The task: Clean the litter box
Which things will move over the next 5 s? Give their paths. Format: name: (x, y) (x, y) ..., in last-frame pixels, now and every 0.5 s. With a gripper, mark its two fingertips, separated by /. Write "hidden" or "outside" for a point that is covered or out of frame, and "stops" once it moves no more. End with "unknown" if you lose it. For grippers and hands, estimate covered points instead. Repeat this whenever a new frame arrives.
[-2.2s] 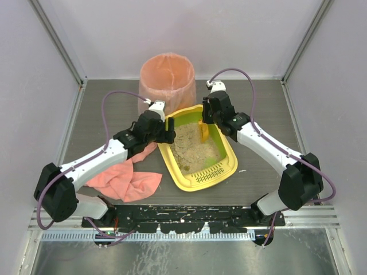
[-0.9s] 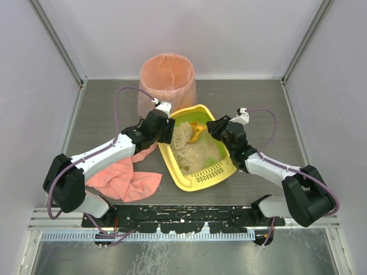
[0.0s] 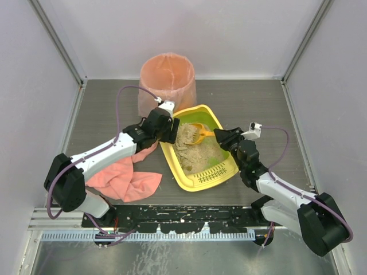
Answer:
orange slotted litter scoop: (200, 133) (204, 133) (204, 133) (204, 133) (203, 132) (203, 132) (204, 127) (205, 114) (204, 77) (186, 63) (182, 60)
robot's left gripper: (162, 131)/(175, 135) (156, 121)/(176, 125) (152, 121)/(172, 125) (150, 121)/(169, 125) (147, 122)/(167, 127) (142, 118)/(163, 125) (132, 122)/(155, 129) (126, 129)/(149, 135) (119, 130)/(142, 135) (114, 130)/(137, 134) (114, 131)/(137, 134)
robot's right gripper: (215, 129)/(218, 131) (224, 131)/(226, 133) (225, 132)/(225, 134) (228, 132)/(228, 134) (229, 130)/(228, 132) (226, 129)/(226, 131) (231, 125)/(231, 127) (231, 112)/(231, 113) (232, 74)/(232, 76) (208, 56)/(209, 57) (198, 53)/(200, 52)

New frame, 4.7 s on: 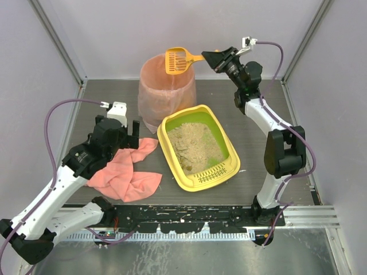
orange slotted litter scoop: (183, 60) (180, 60) (177, 62) (193, 61) (209, 112) (209, 137) (211, 134) (206, 134) (204, 135) (201, 137) (199, 139)
robot's left gripper: (113, 131)/(137, 134) (116, 132)/(139, 135) (116, 132)/(139, 135) (109, 131)/(133, 133) (112, 130)/(135, 130) (113, 126)/(136, 126) (112, 128)/(135, 130) stops
robot's right gripper: (203, 53)/(205, 53) (189, 53)/(192, 50) (183, 56)/(187, 53) (216, 44)/(221, 42) (221, 102)/(225, 101) (210, 123)/(215, 122) (211, 119)/(216, 119) (206, 120)/(210, 120) (208, 122)/(212, 123) (209, 128)/(213, 130) (212, 132)/(215, 134)

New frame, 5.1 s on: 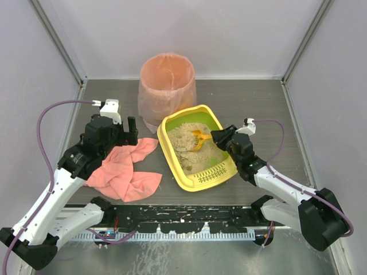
orange slotted litter scoop: (199, 140) (200, 140) (200, 137) (203, 135) (206, 131) (203, 132) (205, 133) (207, 133) (207, 134) (205, 133) (207, 123)
robot's left gripper: (113, 129)/(136, 130) (113, 129)/(136, 130) (113, 129)/(136, 130) (114, 129)/(137, 130) (115, 129)/(138, 131) (124, 130)/(145, 131) (128, 128)/(149, 129) (127, 128)/(148, 128) (124, 127)/(146, 128) (123, 127)/(145, 128) (117, 128)/(140, 129)
robot's right gripper: (212, 132)/(215, 134) (215, 134)/(218, 136) (217, 132)/(219, 134) (224, 132)/(225, 135) (232, 130)/(232, 132) (227, 130)/(226, 132) (230, 130)/(229, 132) (233, 132)/(232, 134) (233, 132)/(232, 134) (232, 130)/(232, 132) (233, 121)/(233, 124)

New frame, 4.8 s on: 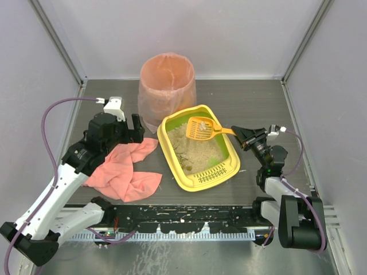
orange slotted litter scoop: (207, 129) (207, 107) (199, 79) (186, 62) (183, 62) (183, 59) (186, 57) (209, 81) (208, 123) (206, 133) (200, 129)
robot's left gripper: (121, 127)/(143, 128) (111, 130)/(134, 129) (107, 131)/(130, 130) (110, 132)/(133, 131) (111, 133)/(133, 132) (113, 134)/(135, 133) (116, 134)/(138, 135) (121, 134)/(141, 133) (143, 132)/(162, 133) (157, 130)/(174, 133) (161, 128)/(177, 130)
robot's right gripper: (233, 126)/(232, 128) (236, 105)/(235, 108) (227, 75)/(226, 78) (209, 57)/(210, 59) (198, 53)/(201, 53) (193, 49)/(196, 47) (193, 47)/(197, 44) (225, 77)/(229, 76) (220, 112)/(224, 113) (214, 122)/(218, 122) (206, 114)/(210, 115)

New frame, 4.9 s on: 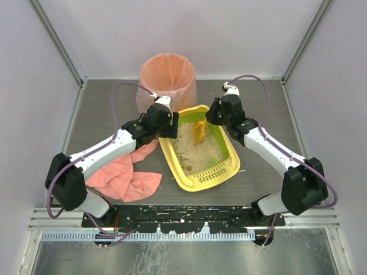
orange slotted litter scoop: (201, 129) (196, 129) (195, 134) (194, 134) (194, 133) (197, 135) (204, 136) (205, 134) (205, 134) (207, 133) (208, 138)
robot's left gripper: (161, 128)/(176, 130) (161, 129)/(174, 131) (161, 129)/(174, 132) (161, 129)/(174, 132) (161, 129)/(174, 132) (160, 128)/(177, 132) (158, 120)/(176, 124) (154, 118)/(173, 121) (153, 120)/(172, 123) (154, 122)/(173, 126) (160, 128)/(177, 132)
robot's right gripper: (206, 115)/(211, 115) (203, 117)/(207, 118) (204, 127)/(207, 129) (207, 131)/(209, 133) (210, 129)/(212, 131) (217, 131)/(219, 133) (227, 135)/(228, 137) (229, 134)/(229, 136) (231, 136)/(230, 138) (227, 135)/(228, 137) (223, 130)/(226, 132)

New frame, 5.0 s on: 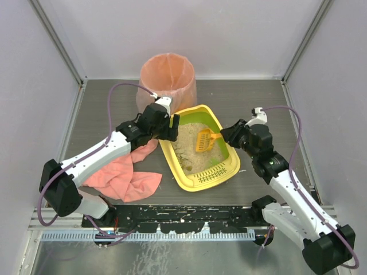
orange slotted litter scoop: (208, 139) (208, 143) (198, 147) (194, 148) (193, 146) (195, 143) (200, 141) (203, 140) (204, 139) (206, 139) (207, 138)
robot's left gripper: (160, 129)/(177, 133) (162, 134)/(177, 138) (163, 135)/(177, 139) (163, 136)/(177, 140) (162, 134)/(178, 139) (155, 124)/(174, 129) (142, 121)/(162, 125) (132, 122)/(153, 127) (128, 122)/(150, 127) stops
robot's right gripper: (222, 131)/(225, 132) (217, 132)/(221, 133) (207, 138)/(211, 139) (202, 140)/(204, 142) (210, 143)/(212, 145) (215, 140)/(216, 142) (225, 137)/(226, 139) (227, 136)/(227, 138) (231, 137)/(231, 140) stops

